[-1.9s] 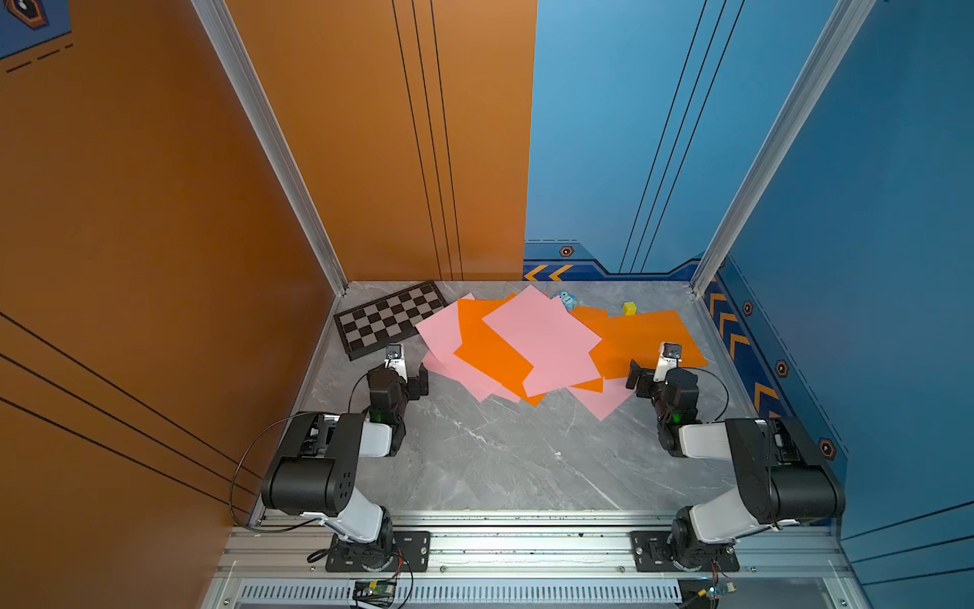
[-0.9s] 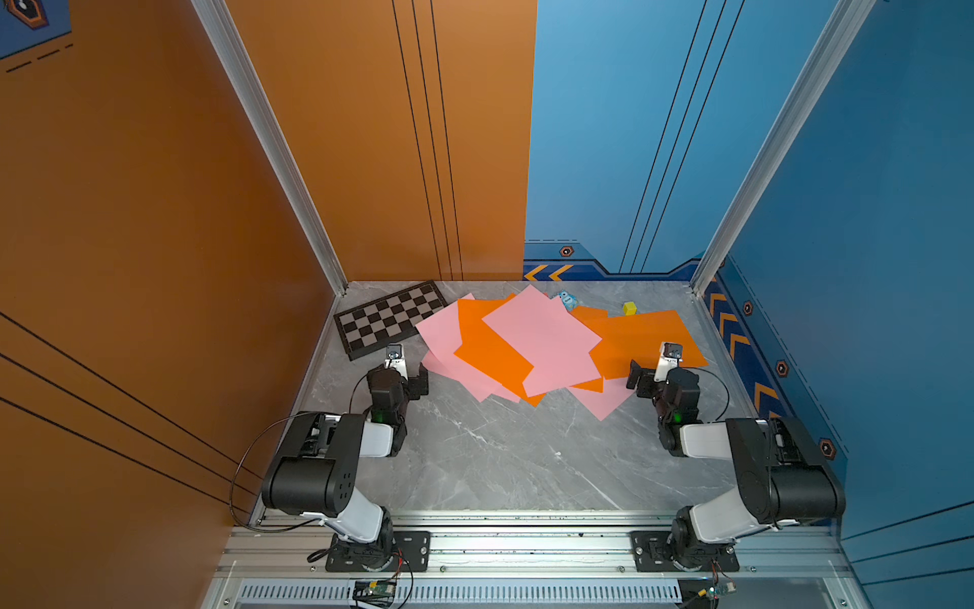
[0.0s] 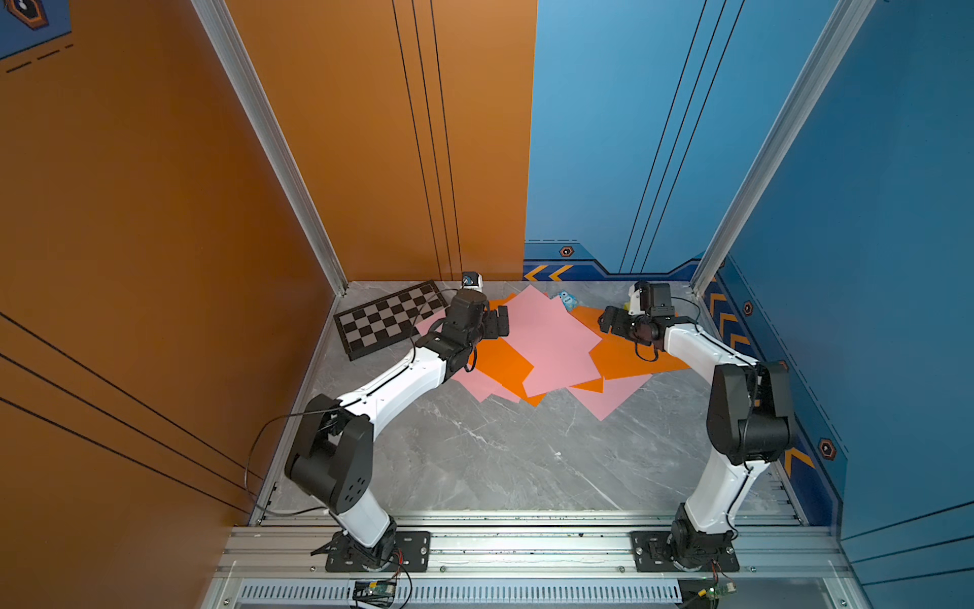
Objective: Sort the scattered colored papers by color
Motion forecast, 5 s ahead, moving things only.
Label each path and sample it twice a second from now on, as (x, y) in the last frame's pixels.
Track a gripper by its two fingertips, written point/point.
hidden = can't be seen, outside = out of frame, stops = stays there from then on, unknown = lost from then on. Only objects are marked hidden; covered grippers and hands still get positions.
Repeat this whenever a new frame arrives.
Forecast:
pink paper sheet: (542, 330) (542, 330) (542, 330) (539, 327) (550, 320) (562, 312) (579, 306) (587, 318) (592, 333) (592, 343) (597, 352)
robot's left gripper: (468, 312)/(505, 311) (506, 351)/(535, 340) (506, 357)/(532, 341) (509, 355)/(533, 338) (511, 357)/(533, 338) (536, 356)/(552, 331) (557, 350)/(564, 321) (577, 337)/(577, 309) (571, 334)/(570, 321) (559, 342)/(559, 336) (561, 334)/(561, 333)
robot's right gripper: (600, 320)/(629, 329) (596, 330)/(613, 344) (591, 322)/(603, 336) (586, 328)/(590, 332) (590, 323)/(591, 324) (599, 289)/(599, 289) (611, 271)/(611, 272) (619, 287)/(619, 288) (632, 305)/(632, 305) (634, 322)/(634, 323) (636, 331)/(645, 344)

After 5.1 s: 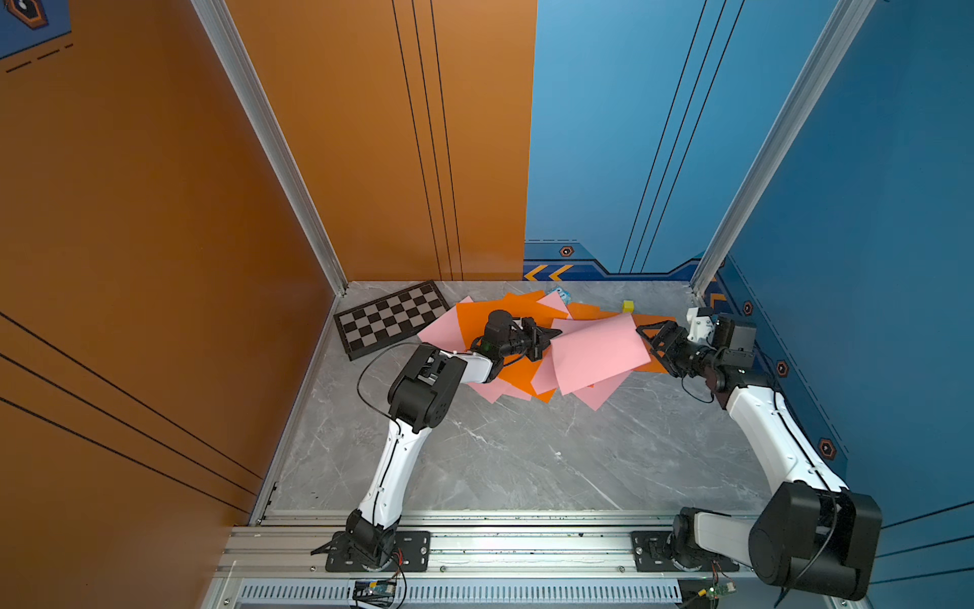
pink paper sheet: (598, 353) (566, 384) (554, 379) (537, 365) (531, 344) (522, 337) (513, 341) (502, 346) (478, 367) (458, 410) (428, 428)
robot's left gripper: (561, 332)/(561, 331) (563, 343)/(563, 343) (564, 338)/(565, 338) (562, 320)/(563, 320) (548, 302)/(549, 302) (526, 302)/(526, 302) (512, 308)/(513, 308) (503, 310)/(504, 310) (406, 336)/(443, 324) (371, 381)/(405, 358) (382, 387)/(415, 365)
robot's right gripper: (638, 329)/(651, 348) (643, 327)/(659, 353) (622, 329)/(632, 352) (604, 310)/(602, 327) (577, 314)/(571, 330) (571, 306)/(565, 314) (568, 311)/(565, 316) (560, 329)/(560, 329) (526, 336)/(526, 336) (499, 379)/(500, 379) (464, 383)/(465, 383)

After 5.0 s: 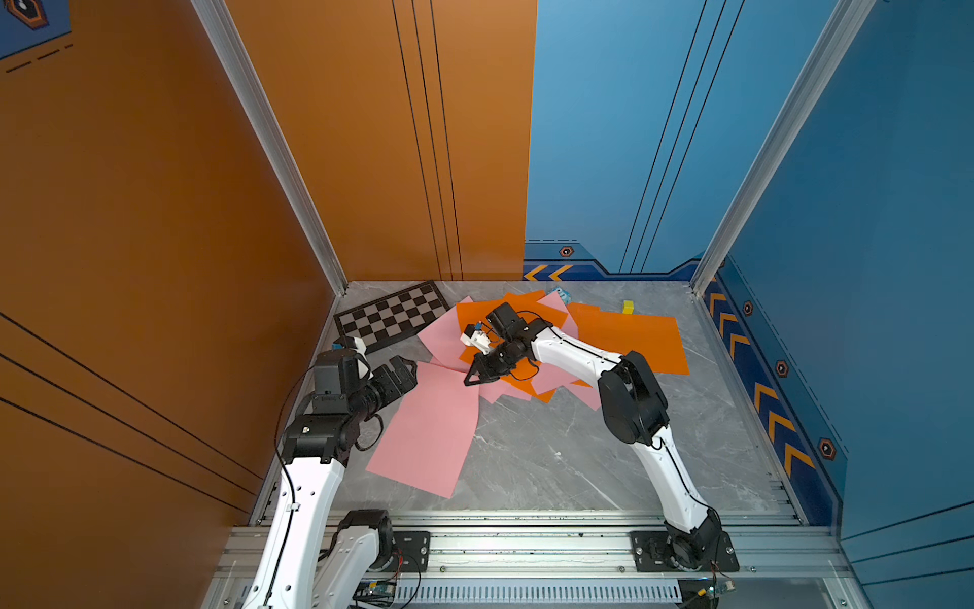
pink paper sheet: (428, 428) (396, 428) (393, 425) (423, 415) (430, 435) stops
robot's left gripper: (382, 387)/(415, 365) (387, 391)/(419, 371) (395, 402)/(427, 384) (401, 408)/(433, 391) (407, 410)/(439, 394) (413, 412)/(446, 398) (435, 391)/(469, 379) (480, 325)/(511, 317) (474, 306)/(502, 298) (477, 328)/(503, 319) (481, 329)/(506, 319)
robot's right gripper: (465, 384)/(465, 383) (432, 383)/(433, 383) (432, 382)/(433, 382) (464, 368)/(464, 368) (465, 386)/(466, 386) (455, 391)/(471, 378) (489, 354)/(516, 343) (540, 336)/(569, 343) (535, 334)/(560, 350) (532, 326)/(555, 345) (529, 320)/(550, 341)

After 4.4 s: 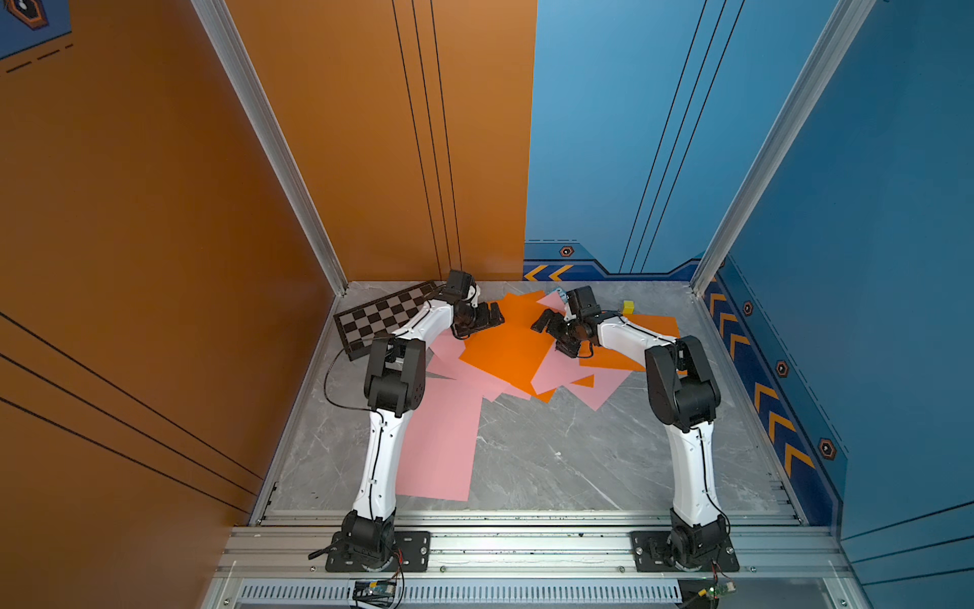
orange paper sheet: (514, 344) (517, 338) (519, 331) (521, 326) (522, 326) (523, 327) (531, 349) (548, 377) (554, 382) stops
robot's left gripper: (477, 329)/(504, 320) (479, 328)/(505, 319) (494, 333)/(518, 322) (501, 335)/(521, 322) (497, 325)/(517, 310) (501, 325)/(522, 310) (505, 319)/(519, 311) (506, 321)/(522, 312) (517, 355)/(536, 345) (519, 371)/(538, 360) (524, 373)/(543, 362)
robot's right gripper: (532, 327)/(556, 346) (530, 321)/(551, 342) (528, 316)/(545, 338) (528, 320)/(542, 339) (534, 327)/(544, 341) (535, 319)/(546, 329) (536, 323)/(547, 333) (541, 326)/(555, 337) (580, 366)/(605, 384) (575, 372)/(598, 392) (563, 362)/(579, 380)

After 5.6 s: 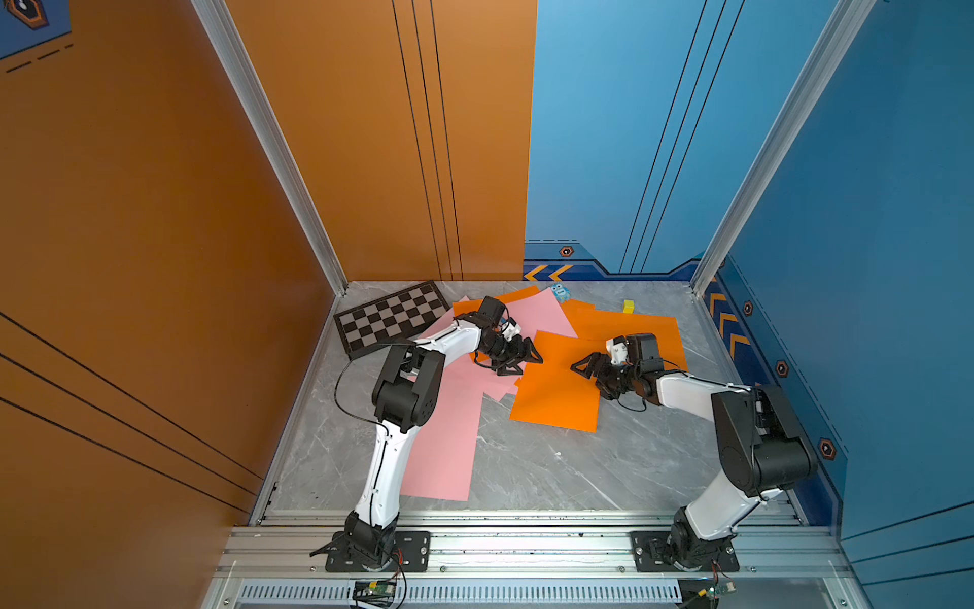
orange paper sheet: (558, 381) (558, 381) (574, 359) (582, 346) (596, 339) (601, 341) (599, 346) (598, 375) (596, 411) (600, 438) (593, 437)
robot's left gripper: (523, 373)/(542, 362) (523, 373)/(542, 362) (524, 358)/(547, 346) (535, 332)/(553, 323) (564, 311)/(571, 305) (572, 311)/(573, 307) (568, 317)/(568, 317) (577, 334)/(577, 334) (569, 377)/(569, 377) (569, 402)/(570, 402) (555, 403)/(556, 403)
robot's right gripper: (572, 368)/(585, 382) (586, 382)/(587, 383) (590, 352)/(591, 352) (584, 343)/(585, 343) (614, 339)/(614, 339) (625, 346)/(626, 346) (631, 347)/(632, 347) (651, 344)/(683, 361) (651, 350)/(680, 370) (645, 353)/(672, 374) (641, 361)/(668, 382)

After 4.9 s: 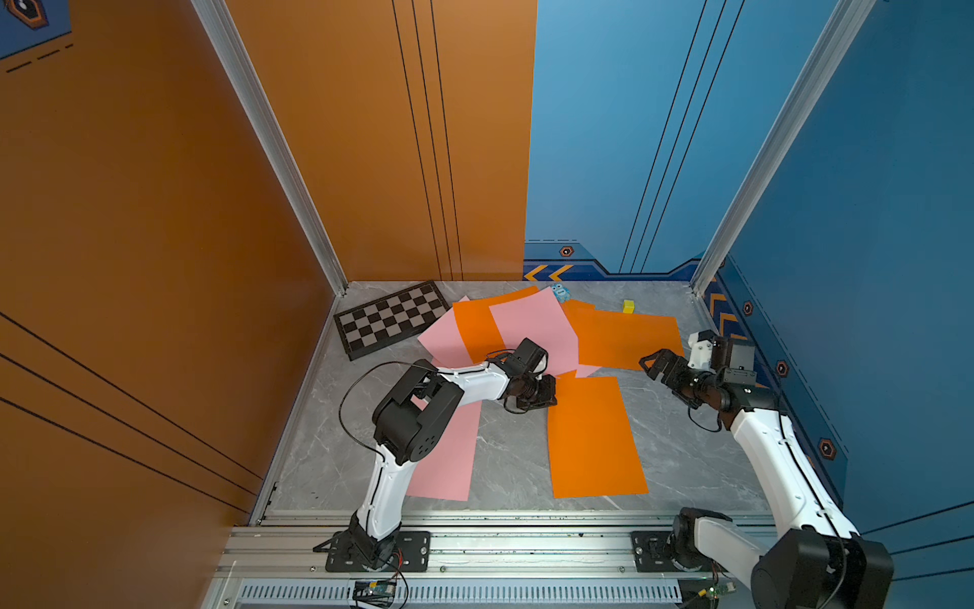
orange paper sheet: (632, 343) (632, 343) (632, 343) (632, 343) (632, 343) (630, 342) (625, 340) (614, 335) (613, 335) (616, 325) (626, 303)
robot's left gripper: (556, 403)/(556, 403) (544, 404)/(560, 401) (534, 369)/(568, 368) (558, 334)/(587, 336) (555, 330)/(581, 323) (567, 333)/(589, 318) (569, 337)/(589, 319) (570, 338)/(589, 319) (570, 338)/(588, 319) (559, 338)/(579, 319) (574, 335)/(591, 310)
robot's right gripper: (641, 361)/(668, 382) (639, 364)/(666, 385) (638, 369)/(666, 393) (648, 352)/(670, 380) (658, 318)/(686, 339) (664, 324)/(693, 342) (653, 317)/(678, 336) (636, 315)/(655, 335) (629, 331)/(638, 342) (629, 323)/(634, 330) (624, 303)/(629, 310)

